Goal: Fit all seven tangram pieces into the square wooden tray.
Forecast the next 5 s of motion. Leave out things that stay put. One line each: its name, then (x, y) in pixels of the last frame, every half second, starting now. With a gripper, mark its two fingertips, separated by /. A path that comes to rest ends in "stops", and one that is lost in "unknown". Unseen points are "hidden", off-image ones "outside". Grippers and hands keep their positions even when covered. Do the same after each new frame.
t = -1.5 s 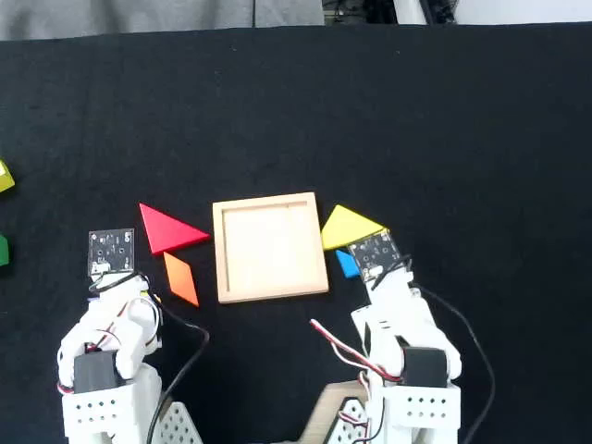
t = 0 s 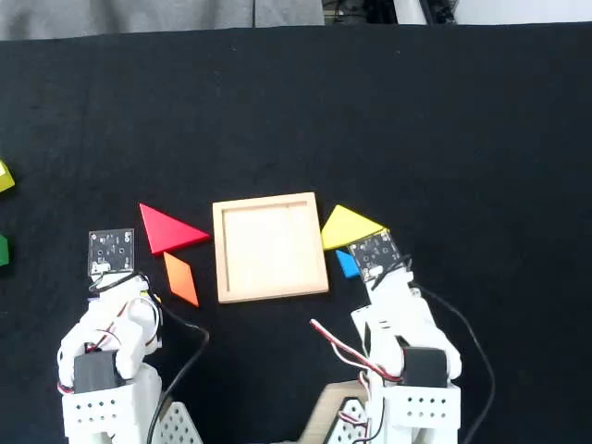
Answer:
left gripper: (126, 298)/(135, 296) (126, 298)/(135, 296) (126, 298)/(135, 296) (126, 298)/(135, 296) (126, 298)/(135, 296) (128, 285)/(146, 283) (100, 228)/(118, 225) (118, 218)/(132, 216) (141, 216)/(151, 215) (145, 218)/(155, 217) (160, 235)/(175, 233)
right gripper: (388, 301)/(397, 296) (388, 301)/(397, 296) (388, 301)/(397, 296) (388, 301)/(397, 296) (388, 301)/(397, 296) (384, 246)/(395, 242) (384, 244)/(395, 241) (374, 247)/(385, 244) (377, 247)/(388, 243) (383, 244)/(394, 240) (364, 225)/(375, 219)

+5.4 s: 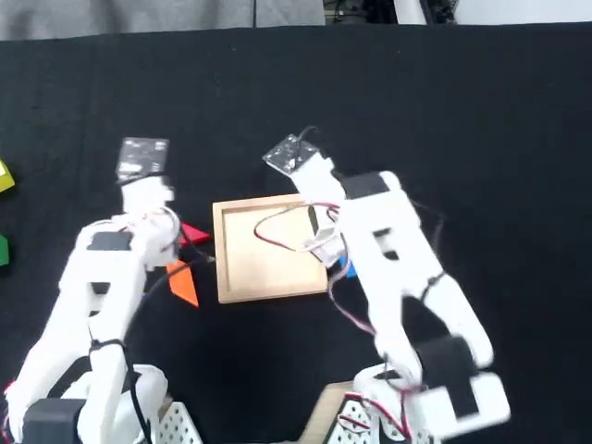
square wooden tray: (270, 247) (270, 247) (265, 248) (258, 250) stops
large yellow triangle: hidden hidden hidden hidden (346, 229) (353, 238) (363, 257) (364, 260) (364, 260) (360, 259) (359, 259)
small blue triangle: (352, 265) (352, 265) (352, 265) (352, 265) (352, 265) (351, 266) (348, 272) (347, 274) stops
left gripper: (148, 242)/(162, 241) (142, 250)/(155, 248) (139, 254)/(151, 252) stops
right gripper: (333, 237)/(343, 229) (335, 237)/(345, 229) (328, 237)/(338, 229) (327, 221)/(336, 214) (338, 201)/(348, 194) (347, 215)/(357, 210) (374, 235)/(383, 230) (379, 256)/(390, 246) (371, 264)/(391, 245) (351, 265)/(383, 239) (349, 265)/(382, 239)

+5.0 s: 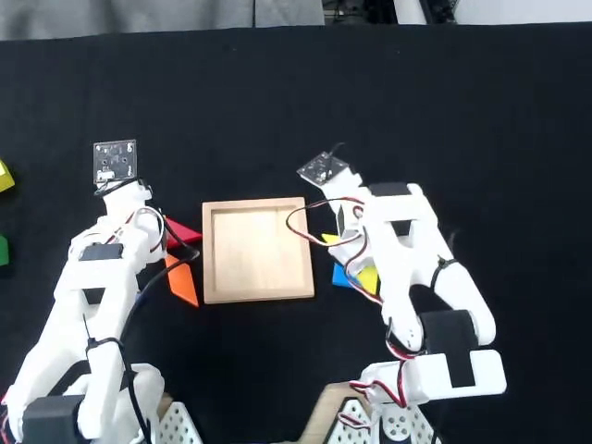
large yellow triangle: (359, 259) (357, 262) (355, 264) (355, 264) (355, 264) (354, 264) (352, 259) (352, 246) (339, 241) (294, 239) (264, 249)
small blue triangle: (344, 276) (339, 282) (335, 287) stops
left gripper: (139, 255)/(151, 253) (139, 255)/(151, 253) (139, 255)/(151, 253) (139, 255)/(151, 253) (139, 255)/(151, 253) (139, 255)/(151, 253) (139, 255)/(151, 253) (139, 255)/(151, 253) (139, 255)/(151, 253) (118, 263)/(130, 258) (105, 268)/(116, 263)
right gripper: (349, 265)/(382, 239) (346, 269)/(379, 243) (343, 272)/(376, 246) (343, 272)/(376, 247) (343, 272)/(376, 248) (342, 272)/(373, 248) (339, 267)/(371, 243) (339, 255)/(373, 231) (325, 253)/(360, 224) (286, 255)/(311, 216) (263, 265)/(271, 224)

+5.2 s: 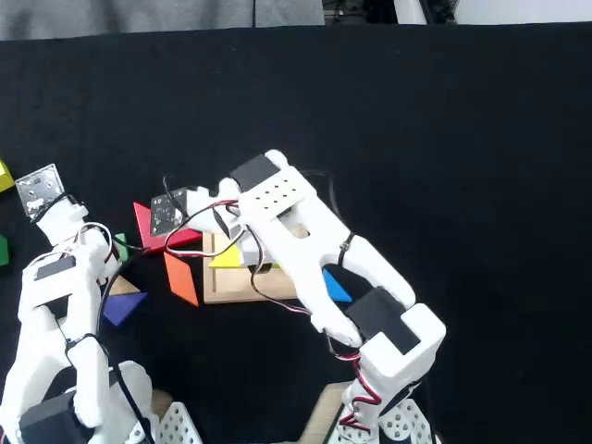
large yellow triangle: (253, 253) (254, 260) (256, 267) (257, 267) (257, 267) (257, 267) (257, 267) (258, 271) (259, 277) stops
right gripper: (253, 269)/(254, 228) (255, 276)/(256, 234) (257, 283)/(257, 241) (258, 286)/(258, 241) (256, 280)/(258, 234) (257, 241)/(261, 212) (260, 237)/(264, 215) (261, 240)/(265, 221) (260, 247)/(265, 230) (259, 215)/(265, 199) (278, 213)/(286, 197)

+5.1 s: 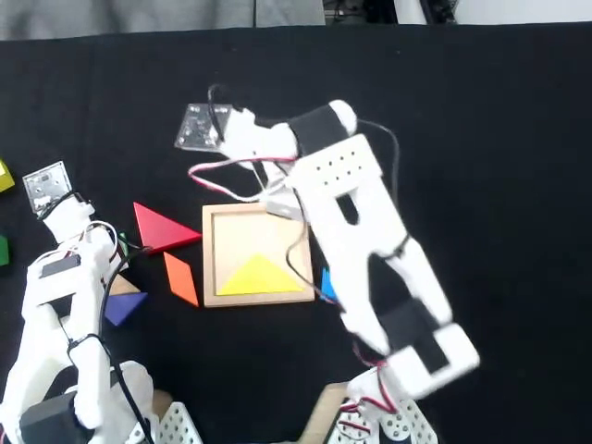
left gripper: (104, 268)/(115, 263) (108, 267)/(119, 262) (112, 266)/(123, 261) (112, 266)/(123, 261) (112, 266)/(123, 261) (125, 231)/(137, 229) (140, 203)/(152, 204) (132, 204)/(144, 206) (113, 212)/(124, 214) (81, 205)/(93, 208) (109, 215)/(134, 229)
right gripper: (283, 215)/(291, 199) (323, 232)/(333, 219) (363, 250)/(375, 239) (365, 250)/(376, 243) (362, 253)/(373, 247) (358, 255)/(369, 249) (357, 257)/(369, 250) (357, 259)/(368, 252) stops

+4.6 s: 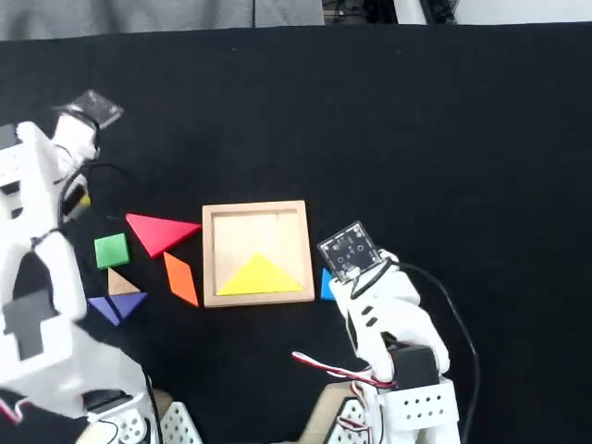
large red triangle: (159, 232) hidden hidden hidden (145, 210) (118, 206) (96, 203) (96, 204) (96, 204) (95, 201) (95, 199)
left gripper: (74, 203)/(86, 206) (118, 218)/(146, 235) (162, 233)/(205, 264) (155, 225)/(182, 244) (144, 200)/(169, 216) (109, 192)/(132, 204) (78, 186)/(100, 198) (68, 191)/(96, 215) (73, 186)/(101, 228) stops

